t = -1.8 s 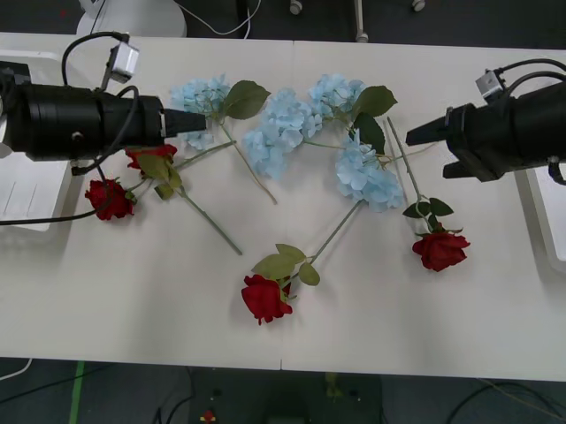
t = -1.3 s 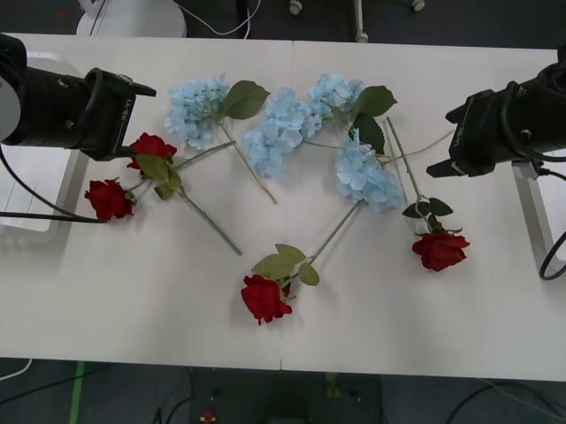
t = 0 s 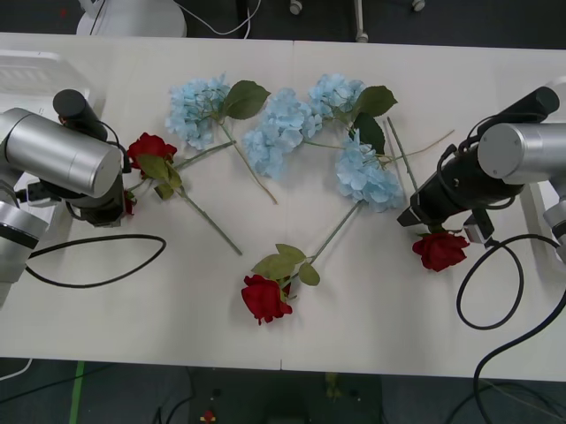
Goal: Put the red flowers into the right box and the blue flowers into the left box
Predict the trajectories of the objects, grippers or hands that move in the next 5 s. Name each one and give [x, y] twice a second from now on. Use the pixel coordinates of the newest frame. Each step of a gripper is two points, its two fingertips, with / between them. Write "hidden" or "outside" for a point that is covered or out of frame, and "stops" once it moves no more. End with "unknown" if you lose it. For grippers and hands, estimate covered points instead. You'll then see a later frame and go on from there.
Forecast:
red rose: [429, 205] [428, 206] [425, 209] [420, 220] [437, 215] [489, 183] [532, 170] hidden hidden [551, 141] [551, 141]
red rose: [150, 183] [150, 183] [152, 183] [144, 181] [89, 171] [113, 167] [200, 160] [293, 132] [342, 116] [375, 123] [379, 124]
red rose: [178, 187] [178, 187] [178, 188] [182, 191] [192, 202] [203, 212] stops
robot's left gripper: [112, 175]/[117, 220] [127, 183]/[132, 226] [128, 190]/[131, 211] [126, 173]/[128, 185] [43, 161]/[36, 174] [86, 130]/[74, 136] [212, 126]/[201, 125] [298, 87]/[288, 91] [344, 70]/[334, 76] [381, 72]/[370, 78] [380, 73]/[370, 79]
robot's right gripper: [428, 191]/[402, 219] [423, 190]/[396, 217] [417, 198]/[400, 216] [410, 210]/[410, 211] [426, 215]/[426, 215] [496, 176]/[496, 177] outside outside outside [557, 150]/outside [473, 164]/[503, 154]

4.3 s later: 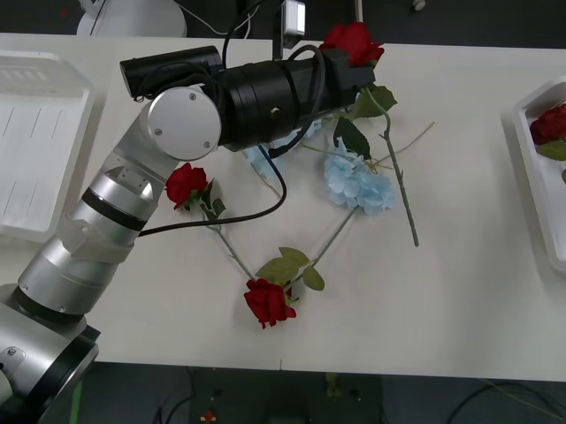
red rose: [371, 122] [379, 125] [378, 122] [378, 119] [378, 119] [380, 121] [391, 126] hidden hidden hidden hidden
robot's left gripper: [371, 71]/[361, 77] [381, 74]/[370, 80] [380, 71]/[369, 77] [380, 68]/[369, 74] [379, 68]/[369, 74] [381, 67]/[367, 75] [353, 72]/[316, 94] [215, 122]/[187, 141] [206, 188]/[165, 207] [237, 202]/[196, 222] [225, 197]/[192, 213]
robot's right gripper: outside [505, 146]/[546, 135] [453, 189]/[472, 183] [398, 201]/[416, 192] [391, 213]/[401, 208] [395, 208]/[395, 208] [402, 206]/[402, 206] [511, 159]/[511, 159] outside outside outside

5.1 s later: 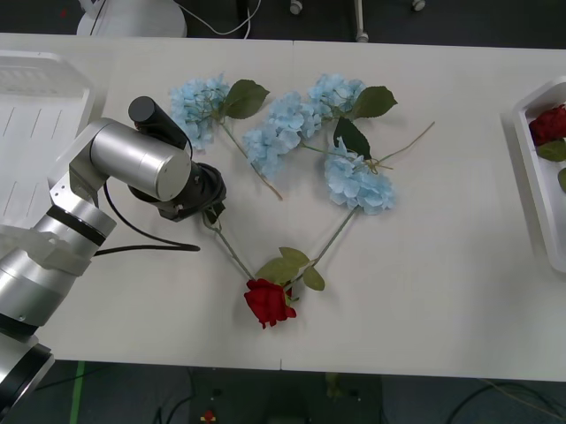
red rose: [205, 214] [208, 214] [211, 214] [207, 179] [244, 137] [297, 101] [318, 87] stops
red rose: [296, 273] [297, 274] [298, 274] [313, 278] [320, 279] stops
robot's left gripper: [221, 196]/[195, 209] [219, 201]/[197, 211] [216, 210]/[201, 216] [213, 168]/[213, 169] [246, 67]/[246, 67] [314, 49]/[313, 49] stops
robot's right gripper: outside [555, 144]/outside [479, 166]/[473, 116] [434, 153]/[434, 107] [417, 174]/[404, 132] [391, 189]/[379, 149] [391, 180]/[388, 138] [469, 144]/[470, 106] [450, 182]/[435, 139] [404, 168]/[410, 151] [381, 194]/[386, 178]

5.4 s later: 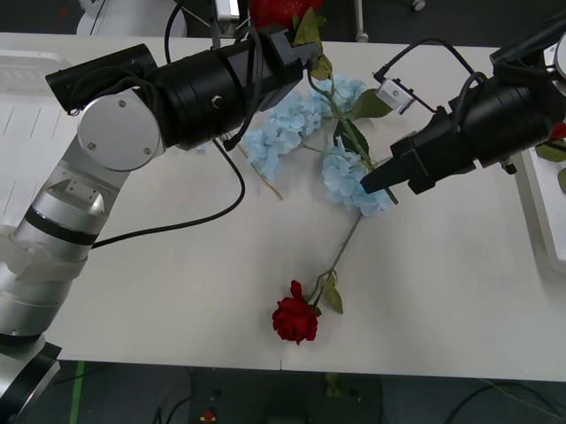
red rose: [319, 87] [329, 89] [406, 79] [515, 62] hidden hidden hidden hidden hidden hidden hidden
blue hydrangea: [221, 125] [221, 125] [221, 125] [221, 125] [221, 125] [221, 127] [222, 134] [223, 140] [206, 134] [116, 100] [4, 84]
robot's left gripper: [316, 48]/[315, 48] [322, 36]/[304, 60] [229, 100]/[207, 130] [188, 109]/[155, 132] [233, 106]/[198, 130] [240, 124]/[205, 144] [240, 139]/[210, 151] [223, 152]/[223, 152] [210, 149]/[210, 149] [109, 107]/[109, 107] outside
robot's right gripper: [364, 185]/[365, 183] [366, 184]/[366, 184] [413, 161]/[413, 161] outside outside outside outside outside [492, 150]/[495, 106] [426, 178]/[419, 138] [390, 187]/[383, 148]

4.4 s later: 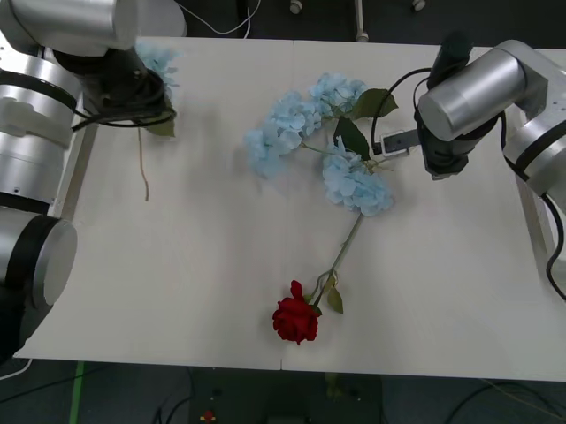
blue hydrangea: [144, 104] [4, 84] hidden [5, 146] [13, 146] [18, 146] [18, 146] [18, 146] [18, 146] [18, 146] hidden
blue hydrangea: [371, 169] [371, 169] [372, 171] [374, 180] [376, 186] [376, 186] [376, 186] [391, 143] [370, 93] [344, 60] [305, 55]
robot's left gripper: [139, 117]/[138, 117] outside outside outside outside [95, 122]/[43, 123] [205, 154]/[158, 143] [258, 178]/[218, 163] [282, 163]/[242, 148] [272, 161]/[232, 147] [207, 148]/[169, 144]
robot's right gripper: [435, 173]/[428, 132] [395, 186]/[389, 147] [385, 199]/[377, 161] [385, 212]/[379, 179] [397, 219]/[391, 187] [392, 210]/[390, 182] [392, 193]/[392, 193] [407, 169]/[407, 168] [369, 107]/[369, 107] [343, 82]/[343, 82] [295, 77]/[295, 77]

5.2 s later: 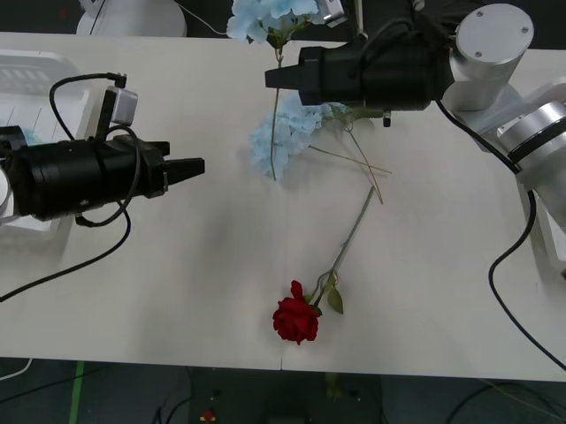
blue hydrangea: [276, 55] [256, 55] [255, 57] [255, 57] [250, 57] [202, 48] [172, 42] hidden hidden hidden [16, 119]
robot's left gripper: [201, 164]/[170, 148] [230, 154]/[201, 142] [276, 170]/[243, 153] [289, 139]/[260, 127] [273, 131]/[272, 131] [269, 128]/[269, 128] [127, 90]/[127, 90] outside outside outside [65, 90]/[15, 105]
robot's right gripper: [266, 76]/[266, 76] [246, 77]/[246, 77] [245, 79]/[245, 79] [245, 81]/[245, 81] [245, 81]/[245, 81] [238, 80]/[252, 81] [254, 87]/[275, 84] [327, 114]/[354, 111] [354, 131]/[383, 122] [338, 153]/[366, 142] [338, 154]/[366, 143]

